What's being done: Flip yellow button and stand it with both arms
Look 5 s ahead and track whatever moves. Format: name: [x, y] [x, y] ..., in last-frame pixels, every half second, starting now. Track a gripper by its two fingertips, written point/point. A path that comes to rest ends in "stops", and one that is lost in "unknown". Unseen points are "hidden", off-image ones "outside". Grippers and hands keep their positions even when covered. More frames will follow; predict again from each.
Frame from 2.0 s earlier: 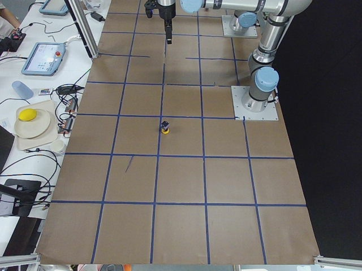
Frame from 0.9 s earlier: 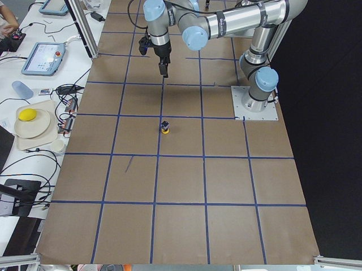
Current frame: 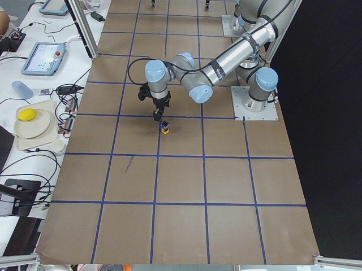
yellow push button with black body: [165, 127] [165, 127] [165, 127] [164, 127] [164, 127] [163, 116] [162, 99] hidden hidden hidden hidden
black two-finger gripper: [157, 120]/[161, 119] [158, 126]/[164, 123] [159, 133]/[167, 128] [160, 130]/[167, 127] [161, 128]/[166, 126] [160, 116]/[165, 114] [159, 100]/[164, 98] outside outside outside outside

